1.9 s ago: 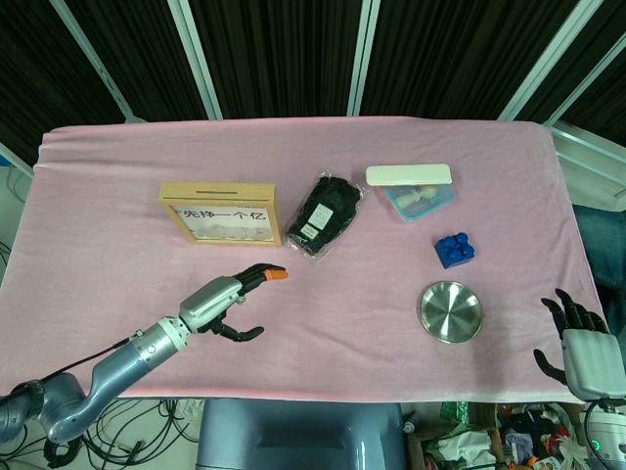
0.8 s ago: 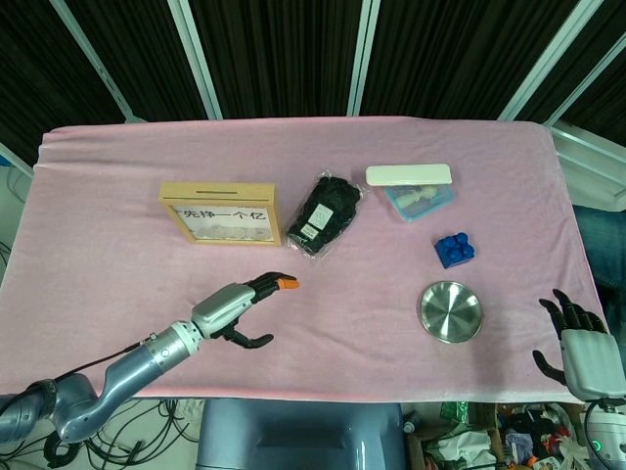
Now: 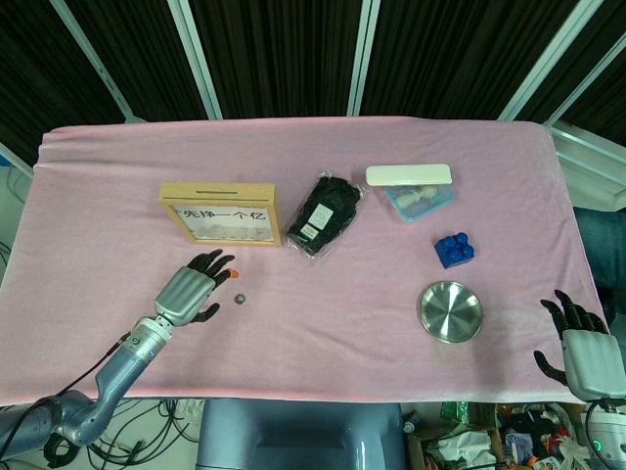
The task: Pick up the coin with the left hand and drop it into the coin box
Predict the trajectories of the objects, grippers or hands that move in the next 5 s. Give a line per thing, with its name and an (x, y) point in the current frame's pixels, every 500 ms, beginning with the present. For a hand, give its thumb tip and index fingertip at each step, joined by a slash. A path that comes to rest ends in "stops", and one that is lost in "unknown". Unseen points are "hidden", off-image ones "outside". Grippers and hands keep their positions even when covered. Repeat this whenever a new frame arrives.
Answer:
left robot hand: (218, 305)/(237, 275) (217, 304)/(230, 284) (228, 306)/(240, 289) (230, 308)/(241, 293) (232, 310)/(243, 296) (233, 310)/(241, 299) (231, 310)/(237, 304) (230, 310)/(235, 305) (229, 310)/(234, 305) (230, 310)/(233, 305) (233, 306)/(235, 303)

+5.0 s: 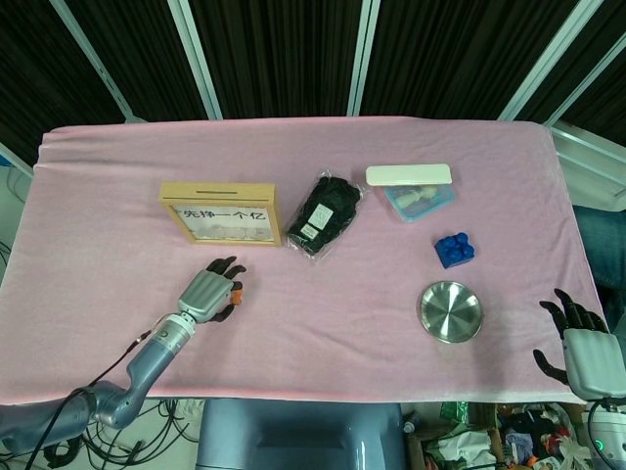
small silver coin: (236, 302) (238, 295) (239, 295) (241, 288) (246, 271) (238, 226) (220, 191) (204, 183) (206, 188) stops
left robot hand: (233, 305)/(235, 303) (236, 297)/(238, 294) (236, 297)/(238, 294) (237, 290)/(239, 287) (242, 272)/(244, 269) (236, 228)/(237, 223) (219, 193)/(220, 188) (202, 184)/(203, 180) (204, 189)/(205, 185) (207, 190)/(208, 186) (208, 188)/(217, 174)

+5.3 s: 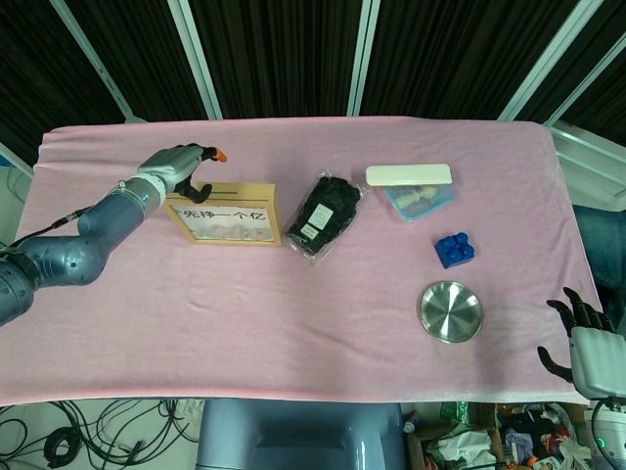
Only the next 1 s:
left robot hand: (209, 186)/(225, 160) (202, 176)/(220, 134) (119, 241)/(128, 180)

